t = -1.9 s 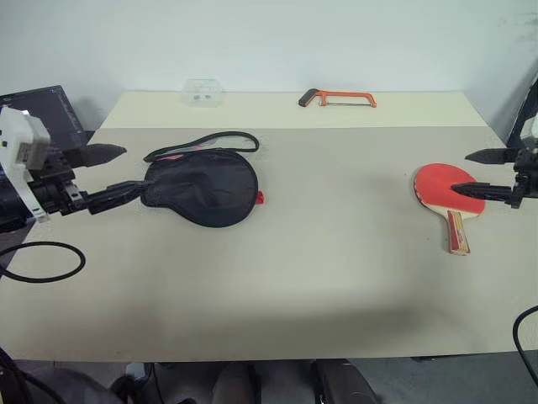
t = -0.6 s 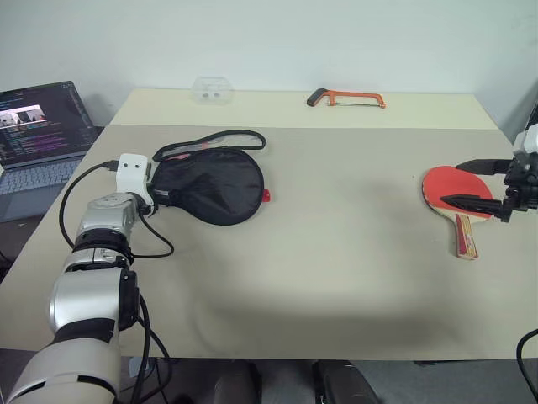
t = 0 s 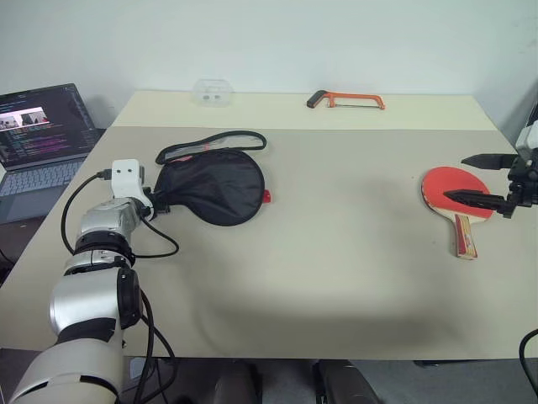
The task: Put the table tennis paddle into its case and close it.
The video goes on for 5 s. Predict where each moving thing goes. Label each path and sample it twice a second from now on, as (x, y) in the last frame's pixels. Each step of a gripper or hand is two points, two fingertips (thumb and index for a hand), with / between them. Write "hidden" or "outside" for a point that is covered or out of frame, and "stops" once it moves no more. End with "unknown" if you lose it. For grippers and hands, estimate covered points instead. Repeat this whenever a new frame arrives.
black and red paddle case: (212, 178) (244, 167) (274, 166) (304, 166) (323, 165) (324, 166) (324, 167) (326, 165) (324, 158) (335, 157) (327, 159)
red table tennis paddle: (457, 203) (462, 206) (464, 207) stops
left gripper: (166, 193)/(169, 198) (192, 178)/(196, 183) (239, 187)/(242, 193) (286, 197)/(289, 203) (312, 198)/(318, 205) (288, 178)/(291, 184) (264, 158)/(265, 163) (265, 166)/(266, 170) (270, 169)/(272, 173) (297, 166)/(298, 170) (291, 171)/(294, 175)
right gripper: (461, 162)/(443, 194) (461, 157)/(443, 189) (460, 154)/(442, 186) (459, 150)/(440, 183) (456, 148)/(439, 182) (450, 146)/(433, 180) (444, 145)/(428, 179) (442, 149)/(426, 183) (451, 149)/(433, 182) stops

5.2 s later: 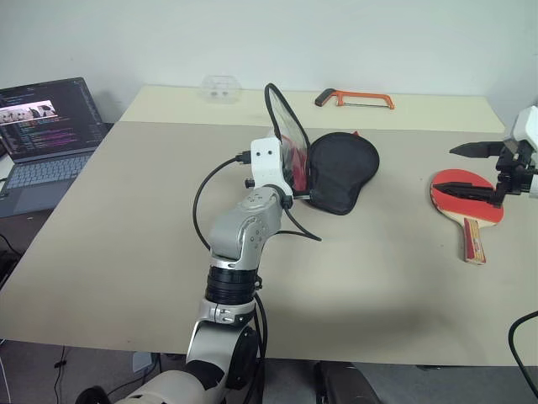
black and red paddle case: (324, 160) (346, 168) (350, 167) (351, 167) (351, 170) (330, 178) (327, 179) (324, 179) (321, 179) (314, 179) (312, 178)
red table tennis paddle: (467, 208) (467, 208) (467, 208) (467, 208) (467, 208) (466, 209) (466, 209) (465, 209) (462, 207) (450, 201) (412, 186)
grey plush keychain: (279, 143) (279, 143) (278, 144) (278, 144) (278, 144) (277, 146) (276, 146) (275, 146) (272, 146) (266, 146) (264, 145)
left gripper: (289, 173)/(293, 177) (316, 191)/(319, 195) (324, 192)/(327, 196) (330, 190)/(332, 194) (318, 194)/(320, 198) (294, 190)/(322, 201) (277, 202)/(302, 223) (273, 212)/(291, 245) stops
right gripper: (449, 151)/(432, 185) (446, 155)/(431, 190) (446, 156)/(431, 191) (446, 156)/(430, 191) (440, 152)/(424, 187) (432, 157)/(418, 190) (455, 186)/(443, 205) (475, 216)/(465, 221) (469, 222)/(450, 226) (454, 218)/(444, 222) (416, 201)/(406, 205)

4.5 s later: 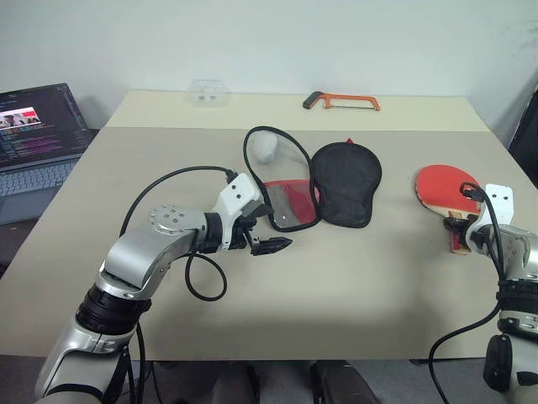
red table tennis paddle: (450, 201) (412, 186) (375, 170) (345, 158) (345, 160) (343, 169) (341, 172) (342, 173) (343, 173) (344, 173) (351, 173)
left gripper: (275, 210)/(293, 242) (273, 212)/(291, 242) (271, 213)/(290, 243) (268, 214)/(288, 243) (265, 215)/(285, 244) (265, 215)/(285, 244) (265, 214)/(286, 242) (265, 214)/(286, 243) (261, 210)/(282, 239) (242, 192)/(261, 216) (230, 187)/(243, 198)
right gripper: (454, 218)/(444, 222) (416, 201)/(406, 205) (378, 185)/(368, 187) (347, 172)/(337, 173) (347, 174)/(336, 175) (343, 182)/(332, 183) (340, 185)/(330, 187) (342, 187)/(328, 190) (354, 182)/(330, 185) (385, 163)/(360, 172) (403, 166)/(388, 194)

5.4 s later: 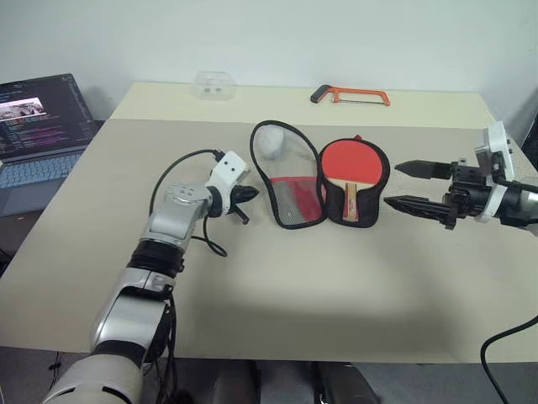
black and red paddle case: (321, 176) (351, 171) (358, 182) (358, 182) (358, 182) (344, 181) (340, 180) (336, 194) (328, 232) (323, 273) (321, 285)
red table tennis paddle: (352, 173) (356, 174) (356, 174) (356, 174) (356, 174) (343, 174) (338, 173) (333, 190) (325, 226) (320, 263) (319, 273)
grey plush keychain: (271, 142) (276, 141) (276, 141) (277, 143) (277, 144) (265, 146) (261, 146) (267, 151) (282, 164) (286, 192) (287, 198)
left gripper: (253, 189)/(259, 192) (313, 162)/(318, 166) (349, 191)/(353, 194) (307, 190)/(318, 208) (275, 191)/(291, 221) (268, 196)/(286, 226) (266, 196)/(284, 226) (266, 196)/(284, 227) (270, 199)/(286, 231) stops
right gripper: (394, 167)/(383, 199) (399, 162)/(384, 195) (414, 157)/(392, 187) (397, 182)/(395, 206) (383, 205)/(397, 223) (361, 199)/(370, 219) (346, 199)/(353, 215) (342, 226)/(345, 232) (341, 273)/(343, 279) (339, 321)/(341, 327) (336, 337)/(338, 344)

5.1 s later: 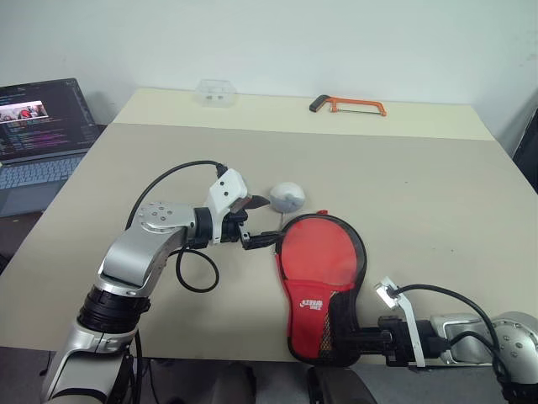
black and red paddle case: (321, 286) (328, 287) (330, 289) (331, 289) (332, 289) (333, 289) (333, 289) (332, 290) (332, 290) (331, 292) (324, 289)
red table tennis paddle: (319, 274) (325, 275) (328, 275) (328, 275) (330, 276) (331, 277) (331, 277) (330, 278) (330, 279) (329, 280) (321, 277)
grey plush keychain: (287, 198) (294, 197) (298, 196) (300, 196) (302, 196) (305, 195) (307, 191) hidden hidden hidden hidden
white handheld controller: hidden hidden hidden hidden hidden hidden (32, 168) (107, 192) (55, 311) (13, 294) hidden
left gripper: (271, 202)/(286, 234) (266, 190)/(283, 221) (274, 160)/(293, 187) (300, 165)/(316, 190) (303, 175)/(317, 195) (307, 185)/(318, 200) (327, 187)/(332, 195) (363, 189)/(368, 195) (373, 214)/(377, 221) (364, 228)/(367, 235) (350, 204)/(352, 220)
right gripper: (335, 338)/(337, 346) (386, 294)/(377, 325) (325, 219)/(309, 246) (322, 231)/(301, 252) (322, 230)/(300, 250) (322, 229)/(299, 248) (320, 234)/(298, 255) (313, 244)/(291, 268) (311, 247)/(289, 268) (309, 249)/(288, 272) (301, 245)/(280, 269)
human hand: outside outside outside outside outside outside outside (86, 222)/(143, 188) (9, 359)/(127, 301) (2, 330)/(69, 287) outside

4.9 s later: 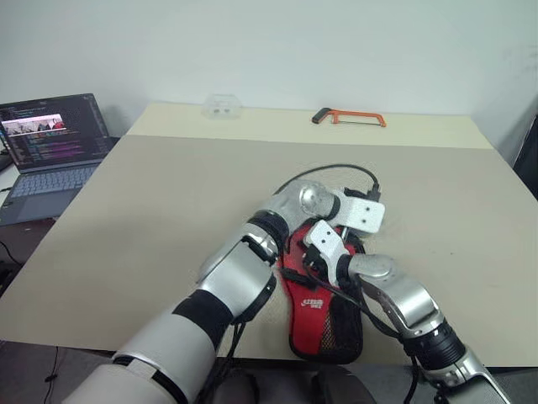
black and red paddle case: (324, 289) (324, 289) (329, 288) (330, 289) (333, 289) (333, 289) (335, 290) (338, 290) (340, 290) (340, 291) (336, 290)
red table tennis paddle: (321, 277) (321, 277) (326, 275) (328, 275) (330, 275) (330, 275) (332, 276) (335, 277) (338, 278) (338, 279) (334, 277)
grey plush keychain: hidden (371, 223) (377, 223) (382, 222) (383, 227) (382, 227) (395, 207) (427, 262) (459, 316) (429, 388) (415, 395)
left gripper: (357, 226)/(361, 234) (319, 120)/(319, 166) (294, 192)/(301, 230) (325, 226)/(341, 259) (333, 224)/(351, 254) (333, 224)/(351, 254) (335, 225)/(352, 255) (337, 228)/(354, 259) (340, 231)/(356, 263) (339, 228)/(355, 261) (331, 226)/(347, 256)
right gripper: (301, 247)/(279, 270) (301, 239)/(282, 266) (345, 229)/(332, 265) (389, 182)/(364, 197) (391, 210)/(366, 221) (374, 226)/(365, 228) (389, 203)/(383, 206) (422, 260)/(416, 265) (455, 318)/(449, 324) (429, 391)/(425, 398) (416, 396)/(412, 402)

